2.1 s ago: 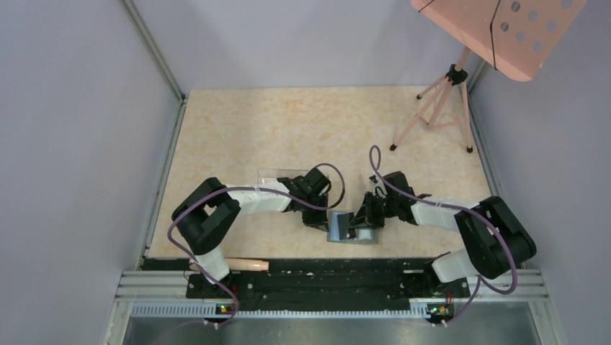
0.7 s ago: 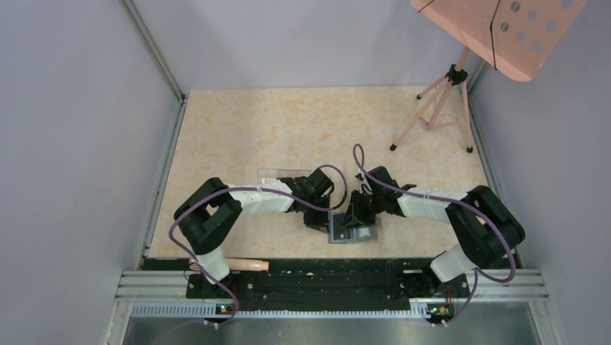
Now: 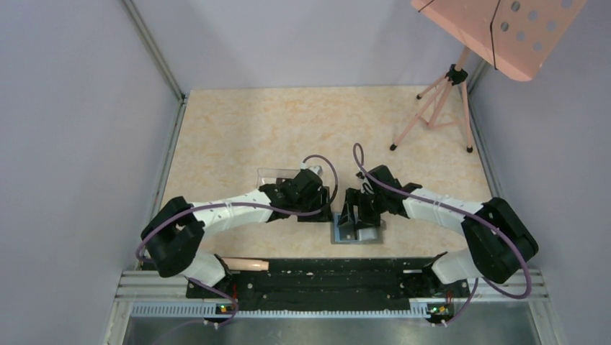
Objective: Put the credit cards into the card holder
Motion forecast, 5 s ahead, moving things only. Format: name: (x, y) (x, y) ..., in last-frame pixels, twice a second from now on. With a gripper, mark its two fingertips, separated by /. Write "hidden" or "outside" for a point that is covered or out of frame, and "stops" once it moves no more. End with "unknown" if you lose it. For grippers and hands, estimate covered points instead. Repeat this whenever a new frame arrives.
robot's left gripper: (318, 219)/(333, 219) (334, 224)/(345, 223) (343, 224)/(353, 223) (341, 223)/(351, 222) (335, 223)/(346, 222) (336, 223)/(346, 223) (332, 223)/(343, 223) (336, 223)/(345, 223) stops
robot's right gripper: (338, 225)/(355, 227) (348, 224)/(362, 225) (357, 230)/(360, 231) (356, 230)/(357, 230) stops

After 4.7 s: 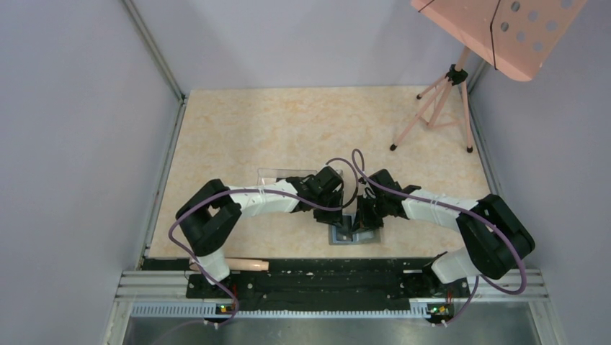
black credit card: (345, 228) (346, 228) hidden hidden (358, 231) (358, 231) (360, 232) (360, 233) (357, 228) stops
robot's left gripper: (336, 224)/(343, 224) (342, 220)/(348, 220) (354, 217)/(360, 217) (364, 217)/(370, 217) (357, 220)/(363, 220) (343, 228)/(343, 228) (332, 227)/(332, 227) (327, 225)/(332, 225) (326, 229)/(331, 228) (323, 226)/(333, 224) (321, 196)/(331, 192)
robot's right gripper: (352, 231)/(352, 231) (351, 231)/(351, 231) (352, 228)/(364, 230) (366, 226)/(383, 230) (364, 222)/(380, 225) (352, 215)/(352, 215) (357, 229)/(357, 229) (354, 227)/(354, 227) (348, 224)/(349, 224) (344, 223)/(345, 223) (335, 192)/(345, 193)

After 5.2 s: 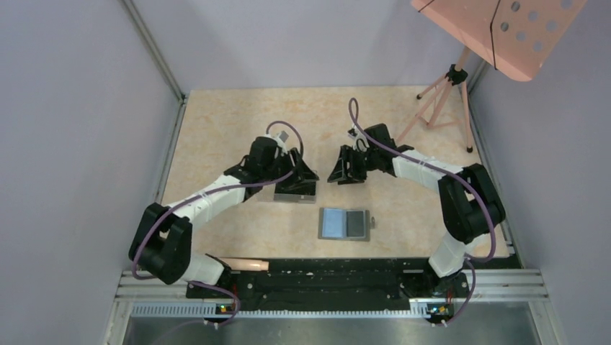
robot's left gripper: (309, 182)/(318, 178) (285, 185)/(295, 180) (301, 188)/(304, 188) (298, 190)/(304, 189) (300, 190)/(300, 190) (300, 190)/(304, 189) (301, 187)/(301, 187) (305, 183)/(307, 183) (311, 181)/(314, 180) (307, 183)/(309, 183) (305, 186)/(308, 185)
robot's right gripper: (328, 181)/(337, 183) (312, 184)/(320, 187) (314, 187)/(316, 188) stops

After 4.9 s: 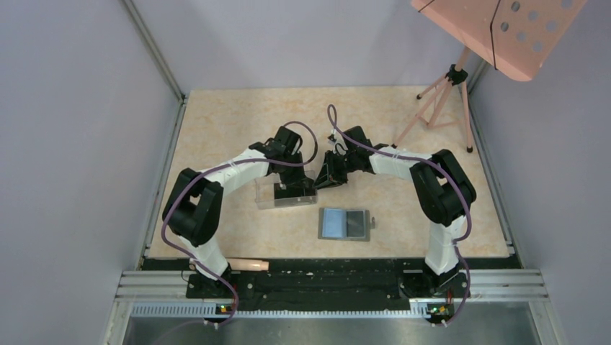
robot's left gripper: (305, 186)/(308, 186) (305, 186)/(308, 186) (313, 185)/(316, 184) (316, 184)/(320, 183) (316, 189)/(322, 187) (311, 190)/(320, 188) (307, 189)/(316, 186) (303, 184)/(311, 181) stops
robot's right gripper: (313, 187)/(315, 188) (314, 187)/(316, 188) (313, 179)/(320, 181) (318, 180)/(326, 182) (320, 180)/(328, 182) (320, 180)/(328, 182) (320, 181)/(328, 184) (320, 182)/(326, 184) (307, 189)/(313, 191) stops

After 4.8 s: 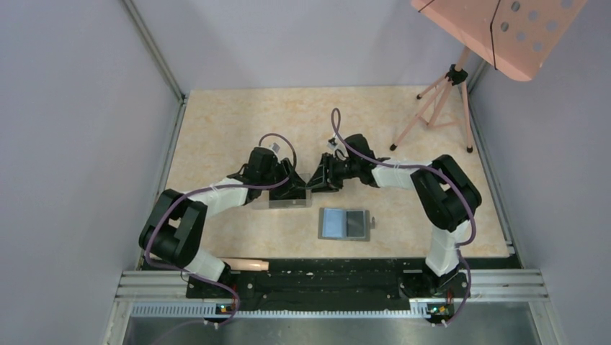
black credit card: (288, 193) (288, 193) (288, 193) (288, 193) (287, 193) (290, 193) (292, 192) (294, 191) (296, 189) (303, 182) (316, 186)
robot's left gripper: (299, 191)/(308, 186) (300, 189)/(309, 184) (304, 189)/(313, 184) (304, 191)/(312, 186) (300, 194)/(309, 189) (299, 192)/(309, 187) (298, 191)/(306, 186) (296, 192)/(302, 189) (299, 190)/(299, 190) (299, 171)/(299, 171) (318, 184)/(318, 184)
robot's right gripper: (305, 187)/(311, 191) (306, 186)/(311, 189) (318, 181)/(318, 181) (310, 191)/(310, 191) (309, 195)/(309, 195) (310, 197)/(310, 197) (311, 198)/(311, 198) (311, 198)/(311, 198) (314, 194)/(315, 195) (326, 175)/(337, 178) (329, 191)/(333, 194)

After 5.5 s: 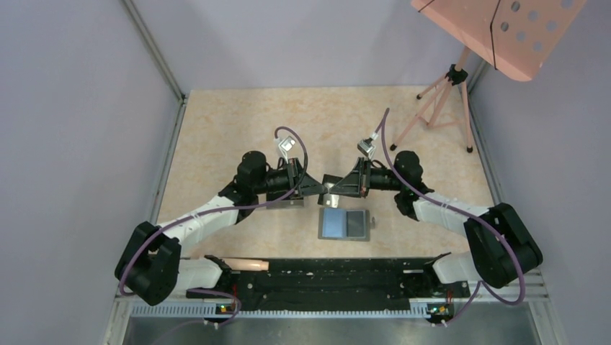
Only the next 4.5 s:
black credit card: (330, 190) (340, 207) (351, 219) (353, 221) (351, 219) stops
robot's left gripper: (326, 189)/(327, 189) (315, 208)/(321, 205) (314, 229)/(320, 228) (316, 232)/(318, 232) (319, 233)/(319, 233) stops
robot's right gripper: (329, 189)/(329, 189) (337, 204)/(337, 204) (352, 219)/(352, 219) (352, 220)/(353, 220) (351, 217)/(351, 218) (349, 216)/(349, 216) (349, 223)/(349, 223) (345, 222)/(345, 222) (341, 220)/(345, 222) (336, 219)/(348, 221)

